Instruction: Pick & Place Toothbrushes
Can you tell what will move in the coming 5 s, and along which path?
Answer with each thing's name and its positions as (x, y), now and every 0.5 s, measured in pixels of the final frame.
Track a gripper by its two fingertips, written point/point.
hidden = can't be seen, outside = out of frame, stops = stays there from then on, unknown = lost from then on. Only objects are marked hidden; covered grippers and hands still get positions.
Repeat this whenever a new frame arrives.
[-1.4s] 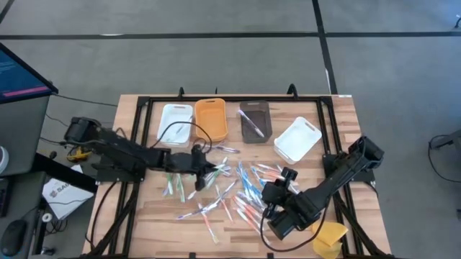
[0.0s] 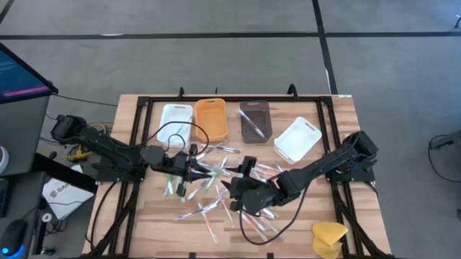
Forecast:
green toothbrush: (214, 177) (214, 177) (214, 178) (214, 178) (223, 180) (258, 161) hidden hidden hidden hidden hidden
robot's right gripper: (221, 180)/(225, 169) (213, 186)/(215, 175) (209, 185)/(210, 176) (209, 181)/(209, 180) (222, 182)/(223, 181) (261, 160)/(262, 159) (286, 144)/(287, 143) (287, 142)/(287, 141) (304, 137)/(305, 136) (305, 128)/(305, 127) (293, 120)/(294, 119)

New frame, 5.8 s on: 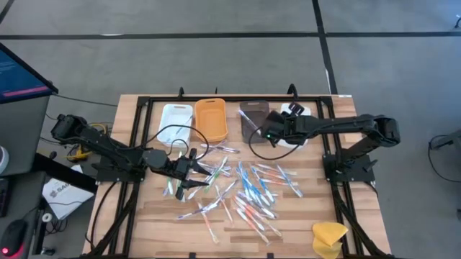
robot's right gripper: (279, 115)/(279, 115) (283, 119)/(284, 119) (286, 121)/(287, 120) (290, 125)/(291, 125) (289, 125)/(290, 125) (290, 125)/(293, 124) (287, 127)/(296, 123) (280, 127)/(290, 120) (273, 170)/(276, 158) (290, 184)/(297, 174) (290, 183)/(299, 174)

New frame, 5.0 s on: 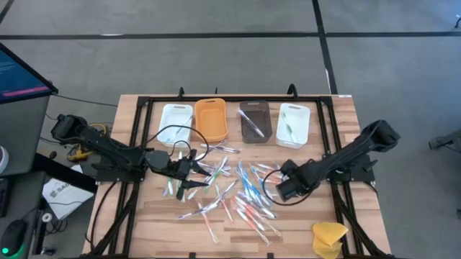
blue toothbrush: (290, 181) (290, 181) (290, 181) (290, 181) (290, 181) (290, 181) (290, 181) (290, 181) (290, 181) (289, 181) (273, 180)
robot's right gripper: (290, 183)/(299, 174) (288, 185)/(297, 176) (285, 183)/(294, 175) (284, 184)/(293, 175) (283, 183)/(292, 174) (281, 183)/(290, 175) (280, 184)/(289, 176) (280, 185)/(289, 176) (282, 182)/(286, 178) (284, 179)/(284, 179) (278, 176)/(278, 176)

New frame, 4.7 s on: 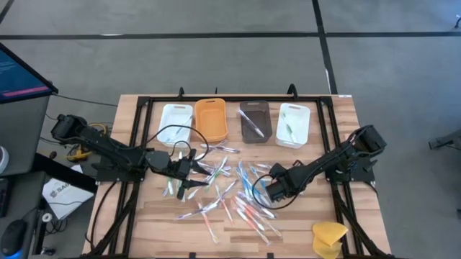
blue toothbrush: (288, 181) (263, 179) (242, 178) (239, 180) (237, 182) (235, 184) (233, 183) (230, 179) (228, 175) (226, 172) (224, 172)
robot's left gripper: (212, 175)/(210, 183) (212, 173)/(210, 181) (212, 178)/(209, 187) (217, 179)/(214, 188) (218, 178)/(215, 187) (219, 174)/(215, 187) (220, 172)/(215, 188) (219, 171)/(215, 187) (220, 170)/(217, 183) (220, 170)/(218, 181) (221, 170)/(221, 172)
robot's right gripper: (283, 179)/(284, 179) (263, 176)/(263, 176) (242, 178)/(242, 178) (240, 181)/(240, 181) (237, 183)/(237, 183) (237, 184)/(237, 184) (234, 184)/(234, 184) (230, 179)/(230, 179) (228, 175)/(228, 175) stops

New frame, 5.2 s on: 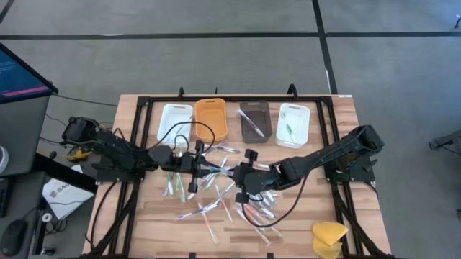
blue toothbrush: (224, 172) (205, 152) (193, 136) (181, 120) (174, 121) (171, 126) (171, 129) (173, 132) (173, 132) hidden hidden
robot's left gripper: (221, 169)/(221, 170) (209, 148)/(210, 149) (192, 122)/(193, 123) (185, 111)/(186, 112) (180, 115)/(181, 116) (177, 114)/(178, 115) (180, 119)/(180, 120) (179, 115)/(183, 120) (187, 101)/(193, 108) (215, 128)/(214, 139) (217, 143)/(214, 154)
robot's right gripper: (228, 175)/(229, 170) (241, 182)/(246, 170) (251, 186)/(256, 174) (257, 183)/(262, 171) (256, 183)/(261, 171) (254, 179)/(259, 167) (254, 179)/(260, 168) (255, 180)/(260, 168) (263, 186)/(268, 174) (270, 196)/(273, 184) (300, 181)/(305, 169)

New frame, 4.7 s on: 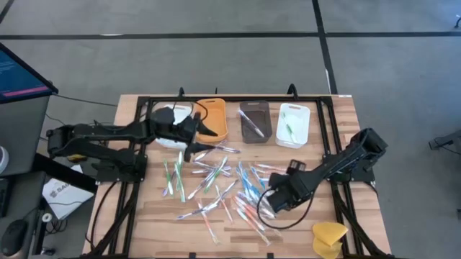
robot's left gripper: (218, 136)/(216, 147) (216, 145)/(214, 156) (215, 148)/(212, 159) (215, 150)/(212, 161) (215, 152)/(212, 163) stops
robot's right gripper: (287, 188)/(291, 176) (312, 178)/(316, 167) (303, 194)/(307, 184) (294, 198)/(299, 188) (294, 194)/(300, 185) (293, 191)/(298, 181) (294, 186)/(298, 175) (298, 179)/(300, 168) (286, 183)/(288, 172) (287, 187)/(289, 177) (288, 184)/(288, 184)

